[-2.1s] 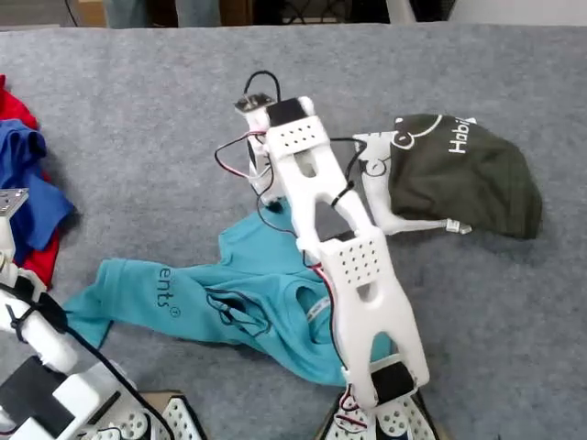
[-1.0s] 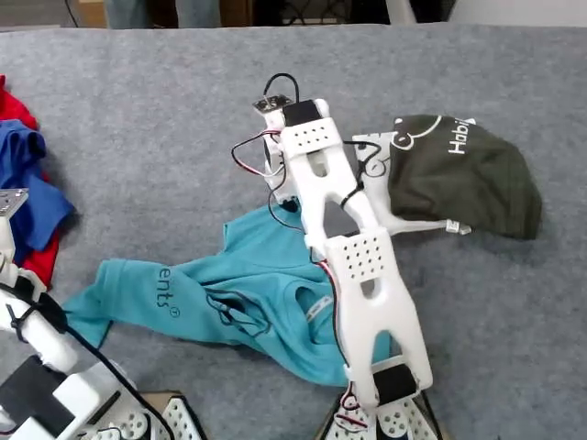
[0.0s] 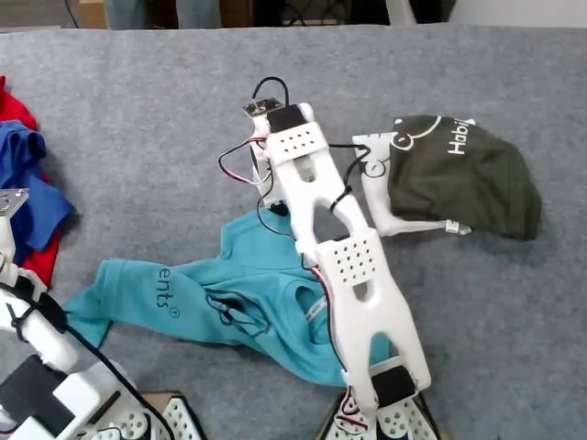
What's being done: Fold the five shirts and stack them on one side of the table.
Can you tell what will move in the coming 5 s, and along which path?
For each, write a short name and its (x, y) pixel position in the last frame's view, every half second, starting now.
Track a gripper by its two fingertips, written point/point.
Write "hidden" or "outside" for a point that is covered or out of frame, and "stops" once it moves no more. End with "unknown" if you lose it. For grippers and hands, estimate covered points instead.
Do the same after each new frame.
teal T-shirt: (253, 299) (249, 285) (261, 258) (265, 247) (266, 247) (266, 250) (259, 256) (251, 263) (242, 269) (235, 261) (228, 252)
left gripper: (67, 324)/(60, 331) (66, 313)/(57, 321) (108, 224)/(74, 244) (196, 206)/(150, 225) (194, 243)/(172, 248) (148, 269)/(138, 277) (158, 265)/(136, 276) (183, 253)/(145, 266) (208, 242)/(154, 257) (180, 228)/(129, 247) (153, 214)/(104, 237)
right gripper: (278, 213)/(286, 214) (259, 171)/(268, 171) (297, 141)/(306, 141) (310, 130)/(320, 130) (311, 133)/(321, 133) (327, 98)/(336, 98) (329, 105)/(339, 107) (327, 124)/(337, 128) (325, 144)/(335, 148) (343, 160)/(357, 168) (361, 175)/(379, 188)

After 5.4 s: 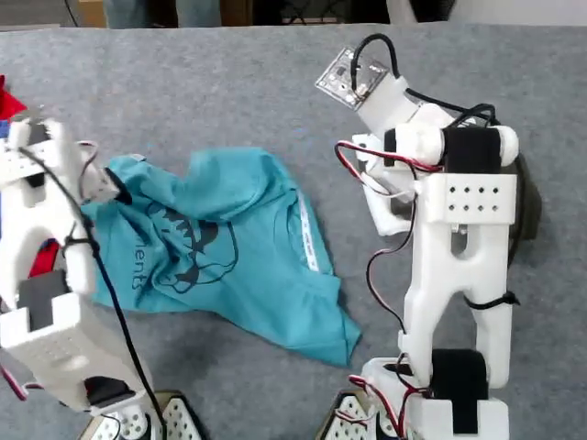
teal T-shirt: (222, 246) (222, 246) (222, 246) (212, 262) (191, 284) (186, 289) stops
left gripper: (130, 203)/(84, 229) (133, 237)/(102, 255) (136, 270)/(120, 280) (136, 295)/(125, 300) (107, 316)/(98, 323) (101, 321)/(64, 333) (103, 286)/(67, 297) (106, 242)/(80, 249) (108, 199)/(94, 202) (103, 185)/(91, 189) (100, 170)/(79, 182)
right gripper: (376, 188)/(396, 203) (335, 209)/(355, 220) (294, 231)/(314, 236) (296, 259)/(307, 261) (323, 284)/(331, 282) (295, 220)/(304, 219) (276, 199)/(285, 200) (263, 194)/(273, 196) (249, 190)/(260, 192) (241, 200)/(252, 202) (238, 215)/(249, 216)

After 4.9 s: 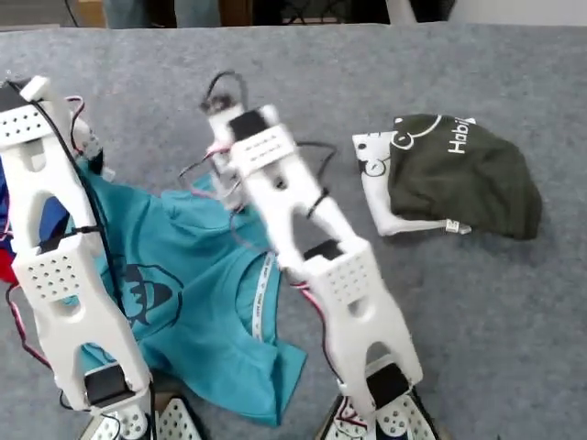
teal T-shirt: (183, 289) (186, 288) (198, 293) (205, 296) (205, 296) (205, 296) (205, 296) (205, 296) (205, 295) (204, 294) (206, 303)
left gripper: (98, 174)/(88, 180) (101, 181)/(62, 200) (93, 213)/(45, 233) (137, 192)/(90, 214) (163, 175)/(119, 195) (172, 170)/(132, 186) (171, 175)/(140, 187) (176, 178)/(152, 188) (159, 183)/(150, 187) (120, 198)/(112, 203) (113, 250)/(104, 255)
right gripper: (234, 208)/(246, 210) (278, 233)/(287, 233) (329, 263)/(337, 261) (350, 280)/(358, 278) (350, 273)/(357, 270) (349, 265)/(356, 262) (348, 262)/(356, 260) (348, 259)/(355, 257) (345, 254)/(353, 252) (330, 229)/(340, 229) (307, 213)/(319, 215)

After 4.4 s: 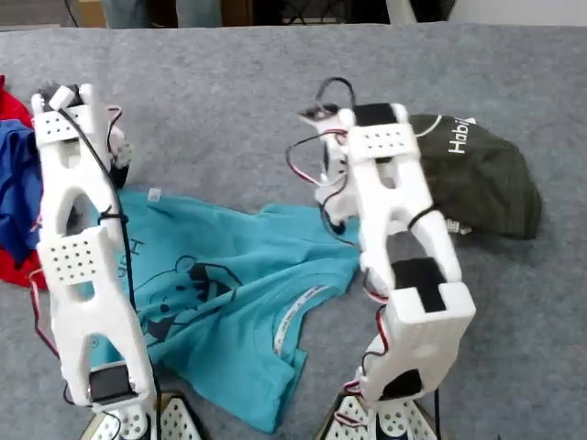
teal T-shirt: (204, 292) (205, 302) (207, 307) (207, 309) (207, 309) (207, 309) (207, 309) (207, 309) (207, 309) (208, 309) (207, 303)
left gripper: (121, 187)/(113, 192) (116, 242)/(107, 247) (100, 283)/(90, 288) (99, 299)/(89, 303) stops
right gripper: (335, 232)/(345, 232) (309, 215)/(320, 217) (301, 205)/(316, 205) (278, 215)/(291, 215) (269, 204)/(281, 203) (270, 192)/(282, 190) (291, 201)/(301, 203) (301, 213)/(311, 215) (305, 224)/(315, 224) (310, 224)/(319, 224) (291, 193)/(300, 193)

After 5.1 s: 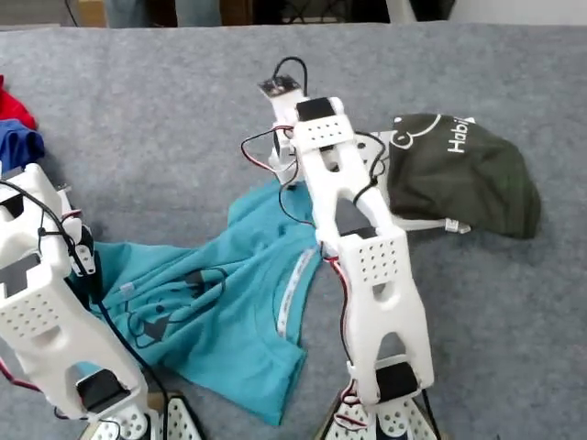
teal T-shirt: (207, 302) (207, 303) (207, 304) (208, 304) (210, 304) (210, 304) (210, 304) (210, 304) (213, 277) (231, 208) (272, 147)
left gripper: (99, 301)/(90, 305) (97, 302)/(88, 306) (94, 303)/(85, 307) (93, 303)/(83, 308) (93, 303)/(83, 308) (93, 303)/(83, 308) (93, 302)/(84, 307) (96, 296)/(87, 301) (89, 247)/(79, 252) (62, 148)/(51, 153) (25, 107)/(14, 110)
right gripper: (287, 187)/(296, 187) (294, 212)/(304, 212) (301, 237)/(311, 237) (309, 250)/(319, 250) (320, 217)/(330, 219) (302, 211)/(312, 212) (288, 206)/(299, 207) (292, 209)/(302, 209) (310, 158)/(320, 157) (369, 45)/(382, 45) (463, 11)/(487, 16)

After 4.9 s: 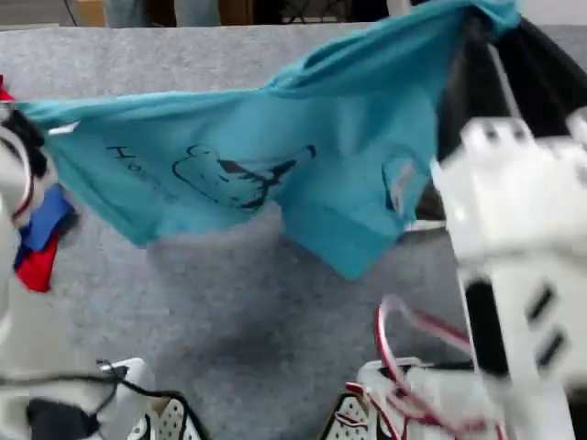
teal T-shirt: (275, 144) (260, 157) (246, 171) (236, 173) (241, 183) (248, 214) (245, 220) (242, 225) (238, 229) (234, 231) (231, 233)
left gripper: (22, 108)/(11, 111) (36, 100)/(25, 104) (50, 93)/(40, 98) (70, 84)/(60, 89) (103, 117)/(92, 123) (129, 193)/(118, 199) (139, 235)/(127, 241) (133, 257)/(122, 263) (125, 274)/(114, 280) (123, 274)/(106, 282) (125, 263)/(84, 277)
right gripper: (475, 11)/(500, 16) (416, 9)/(436, 12) (357, 6)/(371, 7) (317, 6)/(328, 6) (310, 36)/(321, 36) (312, 103)/(323, 104) (316, 162)/(327, 165) (331, 216)/(341, 219) (349, 269)/(359, 272) (350, 284)/(361, 287) (347, 283)/(363, 287)

